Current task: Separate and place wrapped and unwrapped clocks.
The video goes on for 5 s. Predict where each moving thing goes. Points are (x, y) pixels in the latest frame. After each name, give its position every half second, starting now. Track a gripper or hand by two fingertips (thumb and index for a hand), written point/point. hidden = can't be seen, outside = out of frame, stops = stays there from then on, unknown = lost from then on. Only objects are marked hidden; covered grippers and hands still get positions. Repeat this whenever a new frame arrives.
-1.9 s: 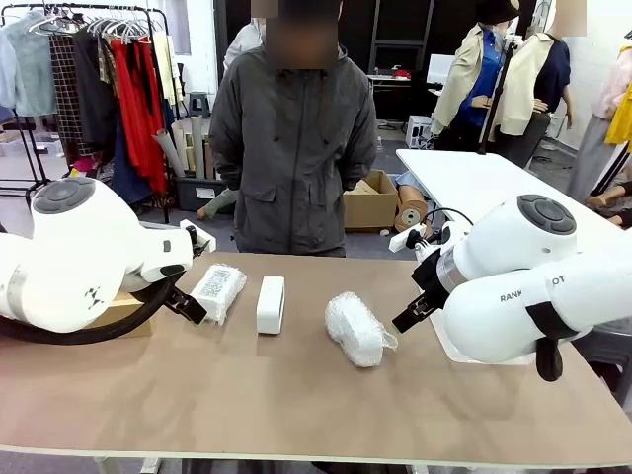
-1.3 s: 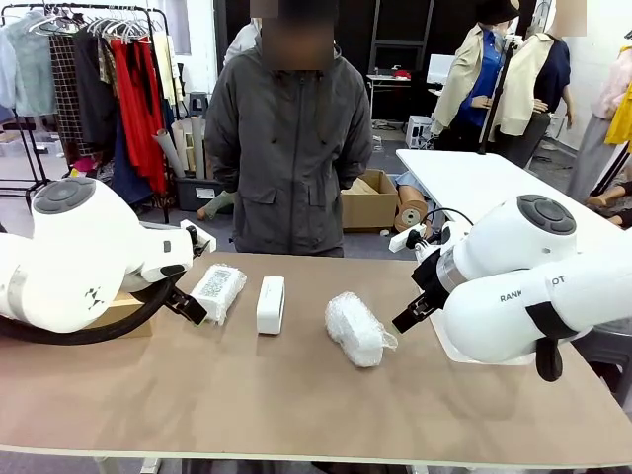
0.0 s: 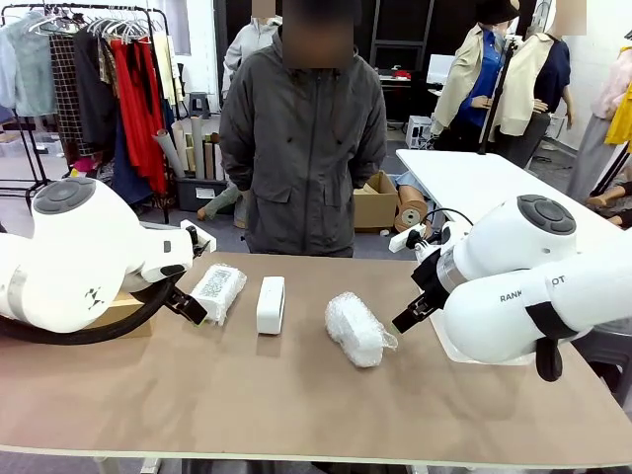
robot's left gripper: (199, 322)/(167, 301) (205, 323)/(174, 302) (199, 285)/(178, 265) (185, 243)/(184, 216) (186, 231)/(189, 202) (186, 233)/(189, 204) (186, 235)/(190, 207) (172, 212)/(181, 187) (159, 207)/(170, 185) stops
robot's right gripper: (427, 306)/(397, 327) (417, 309)/(387, 331) (409, 289)/(385, 312) (419, 237)/(409, 263) (420, 225)/(413, 251) (420, 226)/(413, 252) (421, 221)/(414, 248) (421, 198)/(418, 219) (424, 201)/(426, 222) stops

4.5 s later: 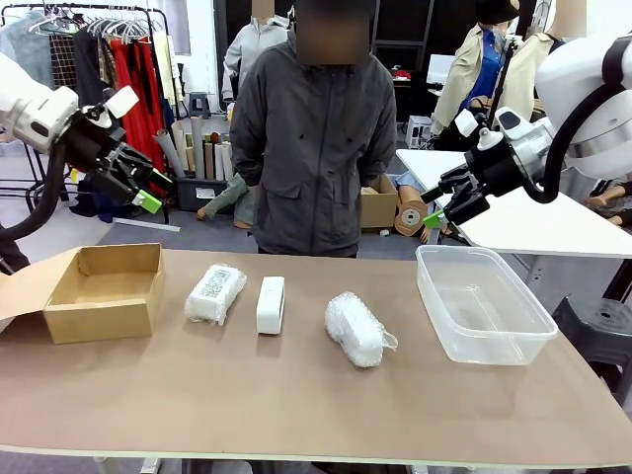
hand on the left: outside outside (246, 250)/(240, 253) (234, 248)/(225, 253) (214, 221)/(202, 230) (238, 235)/(223, 253) (247, 236)/(231, 254) (245, 234)/(230, 252) stops
robot's left gripper: (158, 208)/(169, 186) (158, 208)/(169, 186) (158, 208)/(169, 186) (158, 208)/(169, 186) (158, 208)/(169, 186) (158, 208)/(169, 186) (158, 208)/(169, 186) (158, 208)/(169, 186) (158, 208)/(169, 186) (158, 208)/(169, 187) (182, 232)/(182, 211)

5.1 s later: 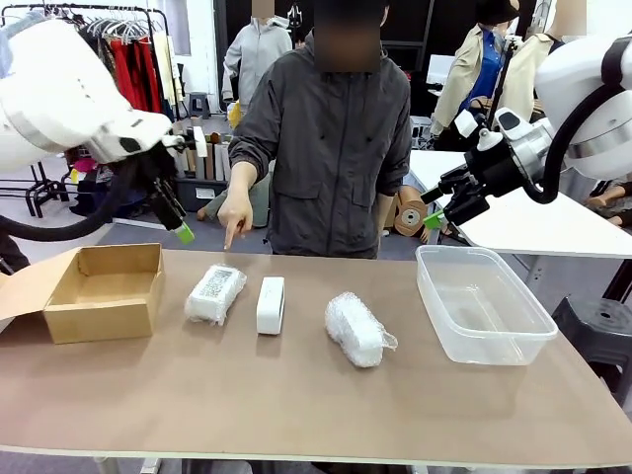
hand on the left: (242, 234)/(226, 249) (244, 234)/(227, 249) (244, 234)/(228, 250) (245, 233)/(230, 249) (245, 231)/(231, 248) (244, 233)/(232, 248) (245, 234)/(233, 248) (246, 234)/(234, 248) (247, 235)/(235, 249) (247, 236)/(236, 248) (267, 230)/(260, 234)
robot's left gripper: (187, 237)/(183, 215) (190, 254)/(174, 231) (193, 253)/(178, 230) (189, 260)/(171, 236) (213, 273)/(183, 255) (234, 276)/(202, 262) (234, 278)/(200, 268) (236, 278)/(202, 268) (236, 282)/(202, 271) (233, 290)/(199, 279) (233, 297)/(199, 287)

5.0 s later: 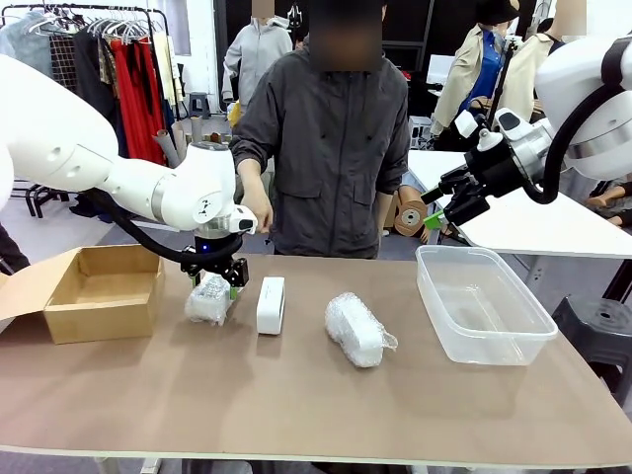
bubble-wrapped white digital clock: (216, 293) (215, 295) (217, 291) (214, 248) (211, 196) (209, 160) (209, 152) (209, 153) (209, 153) (174, 167) (126, 195)
hand on the left: (267, 230)/(260, 234) (270, 246)/(264, 247) outside outside outside outside outside outside outside outside outside
robot's left gripper: (233, 297)/(199, 287) (231, 302)/(200, 293) (230, 301)/(202, 293) (228, 271)/(198, 265) (229, 206)/(196, 198) (226, 159)/(193, 149) (227, 158)/(195, 148) (227, 159)/(195, 148) (227, 159)/(195, 148) (208, 172)/(174, 162) (148, 196)/(107, 189)

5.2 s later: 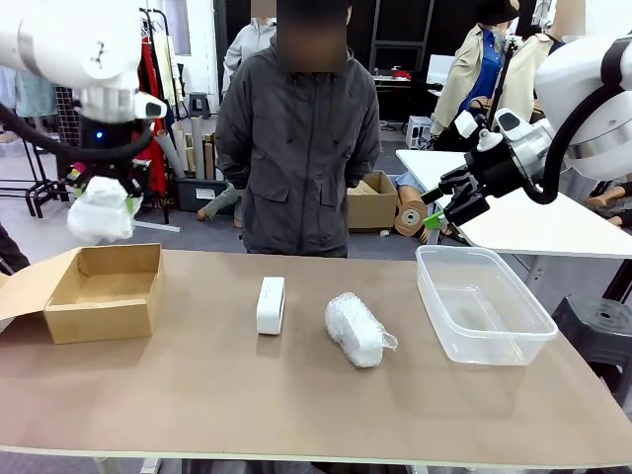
bubble-wrapped white digital clock: (105, 208) (93, 231) (99, 233) (95, 251) (85, 272) (88, 278) (88, 283) (90, 286) stops
robot's left gripper: (127, 213)/(84, 205) (112, 234)/(72, 228) (118, 235)/(79, 230) (113, 258)/(75, 253) (102, 275)/(64, 271) (106, 280)/(69, 274) (105, 289)/(70, 283) (107, 294)/(72, 287) (106, 296)/(71, 289) (110, 292)/(67, 283) (110, 284)/(67, 275)

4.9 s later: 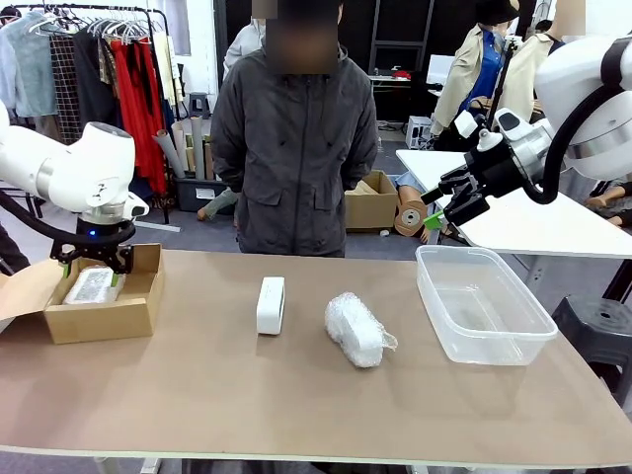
robot's left gripper: (110, 287)/(67, 278) (110, 276)/(66, 267) (110, 277)/(66, 268) (110, 277)/(66, 268) (120, 286)/(79, 278) (135, 268)/(113, 259) (136, 230)/(144, 222) (142, 191)/(158, 177) (145, 168)/(158, 153) stops

